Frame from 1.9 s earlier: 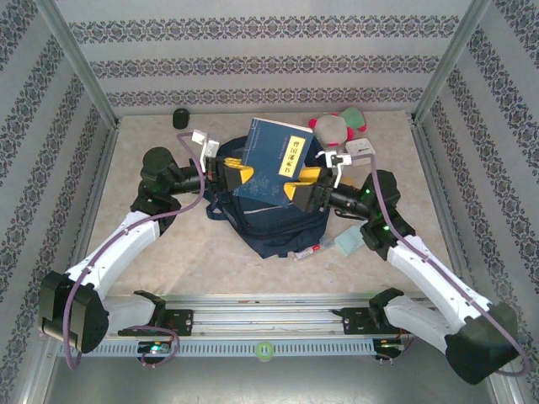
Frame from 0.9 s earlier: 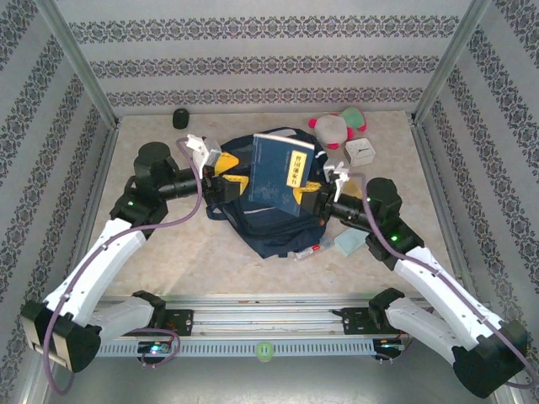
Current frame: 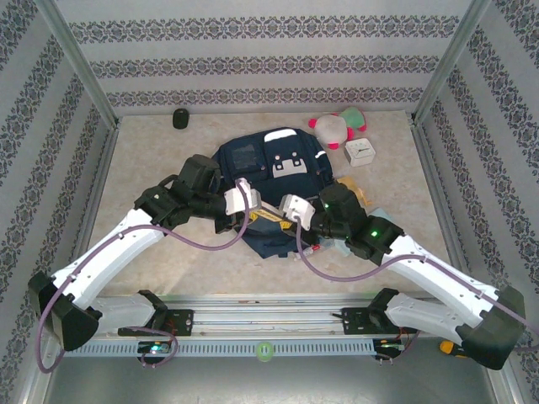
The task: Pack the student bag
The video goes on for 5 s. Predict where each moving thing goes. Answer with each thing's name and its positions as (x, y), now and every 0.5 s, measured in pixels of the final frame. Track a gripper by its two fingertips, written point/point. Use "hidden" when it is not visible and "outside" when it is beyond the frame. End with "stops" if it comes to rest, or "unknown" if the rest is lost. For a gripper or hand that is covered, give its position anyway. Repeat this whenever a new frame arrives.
blue book with yellow label: (271, 214) (280, 194) (306, 180) (333, 166) (341, 171) (342, 174) (342, 176) (353, 182) (348, 197) (303, 198) hidden
navy backpack: (271, 192) (271, 192) (270, 191) (268, 190) (268, 190) (268, 190) (262, 183) (258, 184) (255, 186) stops
robot's left gripper: (256, 213)/(256, 215) (260, 191)/(260, 194) (260, 168)/(266, 184) (275, 193)/(285, 216) (285, 190)/(294, 214) (287, 198)/(295, 223) (285, 200)/(285, 201) (273, 176)/(273, 177) (265, 163)/(266, 163) (267, 158)/(268, 158) (269, 156)/(269, 156)
robot's right gripper: (282, 222)/(284, 217) (305, 214)/(315, 195) (310, 193)/(310, 192) (345, 177)/(345, 178) (350, 186)/(350, 186) (350, 188)/(350, 188) (350, 190)/(351, 190) (358, 184)/(359, 185) (357, 208)/(358, 209) (303, 209)/(304, 210) (274, 185)/(275, 186)

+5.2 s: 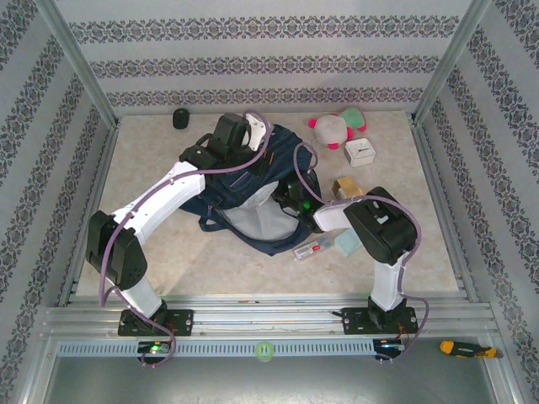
navy backpack: (253, 189) (251, 189) (253, 186) (253, 183) (253, 181) (253, 178) (253, 176) (253, 175) (251, 174) (247, 177) (241, 182)
robot's left gripper: (269, 155)/(269, 155) (265, 152)/(265, 152) (265, 171)/(266, 171) (228, 170)/(246, 173) (195, 199)/(215, 196) (196, 208)/(212, 205) (203, 207)/(216, 208) (217, 206)/(223, 209) (229, 199)/(229, 199) (249, 217)/(249, 217) (242, 204)/(252, 225)
robot's right gripper: (266, 176)/(268, 180) (277, 189)/(284, 202) (297, 189)/(309, 194) (281, 215)/(295, 200) (262, 249)/(265, 228) (276, 216)/(276, 216) (282, 200)/(282, 200) (285, 194)/(285, 194) (279, 193)/(279, 193) (269, 197)/(269, 197) (276, 208)/(276, 208)

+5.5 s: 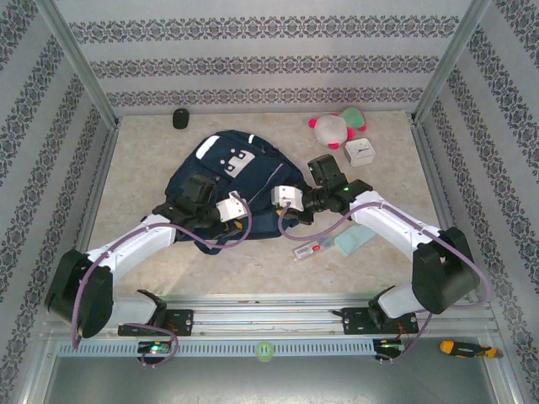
navy backpack: (236, 188) (234, 189) (235, 187) (235, 186) (235, 186) (235, 186) (237, 189) (235, 192) (234, 198) (232, 200) (230, 208)
robot's left gripper: (235, 211)/(240, 225) (245, 221)/(245, 222) (246, 219)/(246, 219) (247, 217)/(247, 217) (245, 215)/(245, 215) (239, 213)/(241, 219) (277, 202)/(285, 226) (273, 225)/(274, 226) (245, 217)/(250, 237) (277, 204)/(288, 220) (273, 227)/(274, 228)
robot's right gripper: (278, 211)/(278, 211) (279, 214)/(284, 197) (250, 210)/(264, 201) (254, 205)/(261, 202) (261, 202)/(261, 202) (299, 193)/(299, 193) (295, 196)/(295, 196) (304, 190)/(304, 190) (301, 186)/(301, 186) (295, 189)/(295, 189) (301, 181)/(301, 181)

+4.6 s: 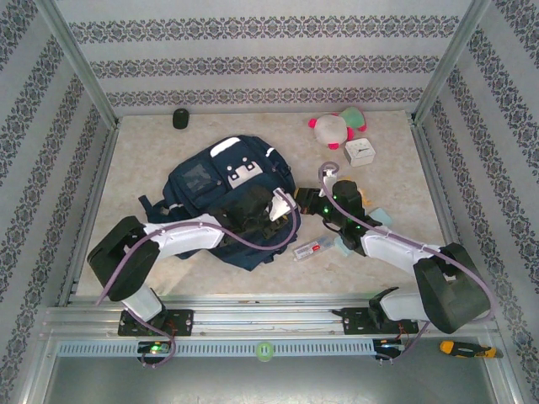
navy backpack: (232, 200) (230, 210) (231, 213) (232, 215) (232, 212) (231, 210) (229, 214) (228, 215) (228, 213) (229, 211) (233, 206)
robot's left gripper: (281, 212)/(284, 217) (270, 228)/(270, 228) (262, 227)/(264, 243) (241, 218)/(248, 246) (240, 226)/(243, 250) (231, 215)/(231, 215) (229, 228)/(229, 228) (228, 230)/(228, 230) (228, 228)/(228, 228) (226, 224)/(226, 225) (234, 213)/(234, 213)
robot's right gripper: (296, 190)/(296, 190) (299, 177)/(299, 177) (304, 170)/(311, 173) (298, 192)/(309, 188) (294, 201)/(305, 196) (303, 197)/(312, 189) (286, 201)/(288, 187) (284, 207)/(281, 196) (284, 209)/(283, 200) (282, 202)/(282, 202) (283, 197)/(283, 197)

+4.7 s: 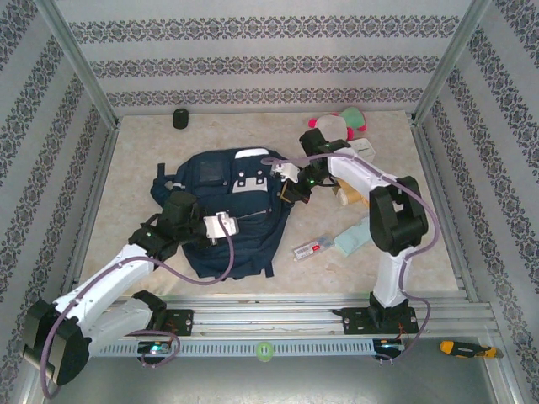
navy backpack: (229, 210) (235, 203) (241, 197) (248, 190) (249, 192) (251, 192) (251, 188) (250, 186) stops
robot's left gripper: (228, 223)/(228, 223) (234, 205)/(234, 205) (246, 198)/(246, 198) (263, 193)/(263, 193) (262, 195)/(262, 195) (253, 190)/(253, 190) (230, 171)/(244, 181) (229, 202)/(245, 207) (239, 217)/(255, 219) (253, 213)/(257, 213) (245, 209)/(245, 209)
robot's right gripper: (283, 198)/(283, 198) (286, 200)/(286, 200) (275, 213)/(275, 213) (265, 219)/(273, 216) (281, 189)/(293, 195) (273, 187)/(273, 188) (268, 182)/(268, 182) (265, 182)/(265, 182) (263, 180)/(263, 180) (263, 180)/(263, 180) (265, 176)/(265, 176)

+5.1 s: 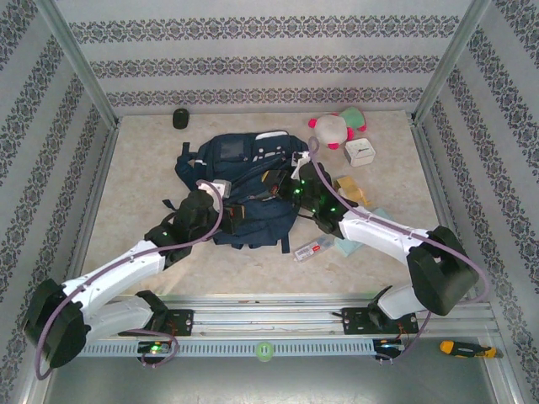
robot's left gripper: (241, 208)/(241, 208) (249, 215)/(257, 217) (250, 210)/(258, 213) (243, 203)/(257, 207) (224, 198)/(240, 201) (242, 210)/(255, 211) (247, 211)/(259, 211) (243, 219)/(256, 218) (254, 212)/(262, 212) (254, 204)/(256, 204) (247, 204)/(248, 204)

